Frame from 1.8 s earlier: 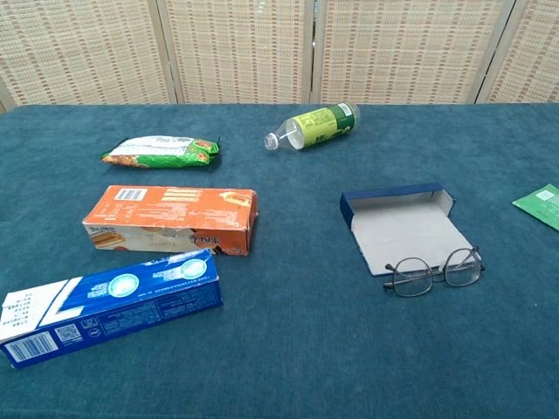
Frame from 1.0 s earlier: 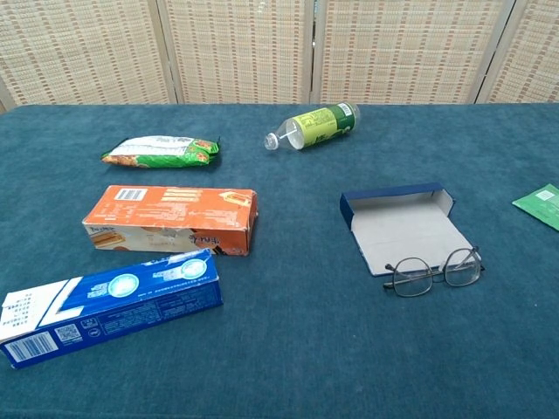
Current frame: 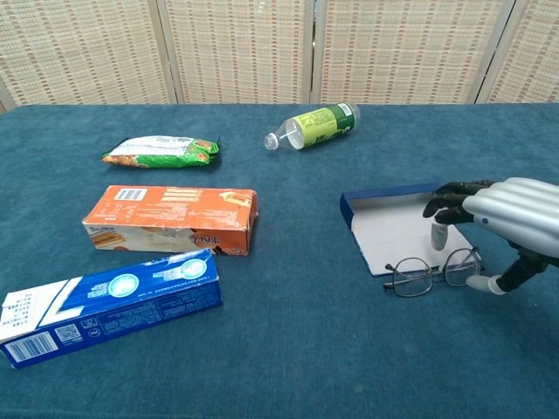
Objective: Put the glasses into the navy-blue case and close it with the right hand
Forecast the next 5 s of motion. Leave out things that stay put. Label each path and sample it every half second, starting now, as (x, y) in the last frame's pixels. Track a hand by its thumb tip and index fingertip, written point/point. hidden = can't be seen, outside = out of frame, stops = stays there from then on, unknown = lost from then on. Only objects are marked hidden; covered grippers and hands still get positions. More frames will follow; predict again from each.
wire-frame glasses: (434, 272) (434, 272) (430, 269) (425, 258) (420, 232) (415, 216) (401, 216) (397, 216) (397, 215) (395, 212) (393, 211)
right robot hand: (468, 281)/(438, 248) (444, 285)/(421, 256) (434, 282)/(421, 256) (429, 269)/(424, 253) (425, 241)/(423, 230) (422, 225)/(418, 217) (419, 225)/(398, 196) (428, 225)/(393, 167) (416, 217)/(382, 150) (401, 206)/(369, 142) (396, 206)/(362, 141)

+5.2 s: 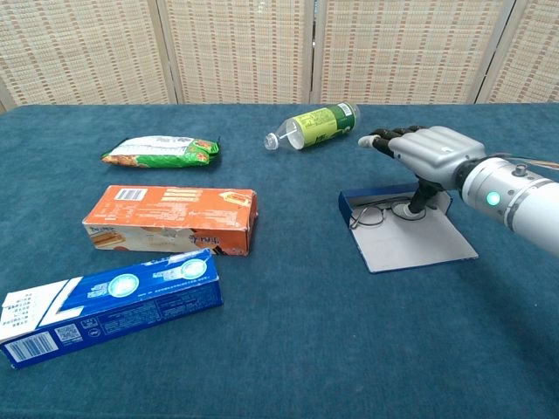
wire-frame glasses: (392, 211) (390, 210) (384, 206) (384, 205) (384, 205) (384, 205) (384, 205) (380, 203) (371, 198) (367, 196) (367, 196)
navy-blue glasses case: (404, 225) (403, 225) (398, 223) (398, 223) (398, 223) (398, 223) (398, 223) (393, 219) (383, 209) (378, 201) (377, 200)
right robot hand: (394, 209)/(360, 142) (383, 209)/(347, 148) (380, 204)/(345, 142) (401, 208)/(364, 139) (451, 228)/(408, 146) (460, 256)/(416, 178) (458, 259)/(414, 182) (452, 258)/(407, 181) (439, 239)/(398, 169) (420, 220)/(398, 182) (410, 214)/(405, 200)

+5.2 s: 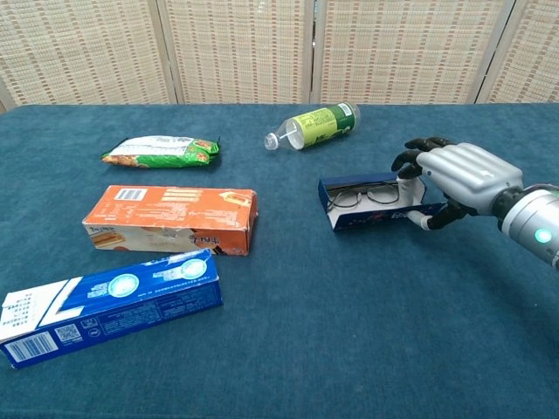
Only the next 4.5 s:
wire-frame glasses: (367, 196) (369, 198) (418, 236) (428, 237) hidden hidden hidden hidden hidden hidden
navy-blue glasses case: (377, 200) (380, 202) (430, 236) (434, 238) (433, 236) (433, 238) (433, 238) (426, 234) (417, 229) (417, 229)
right robot hand: (409, 214)/(408, 203) (415, 219)/(415, 210) (482, 248)/(481, 240) (478, 229)/(478, 219) (456, 216)/(445, 194) (467, 218)/(429, 158) (484, 232)/(441, 162) (465, 245)/(426, 189) (462, 237)/(423, 167) outside

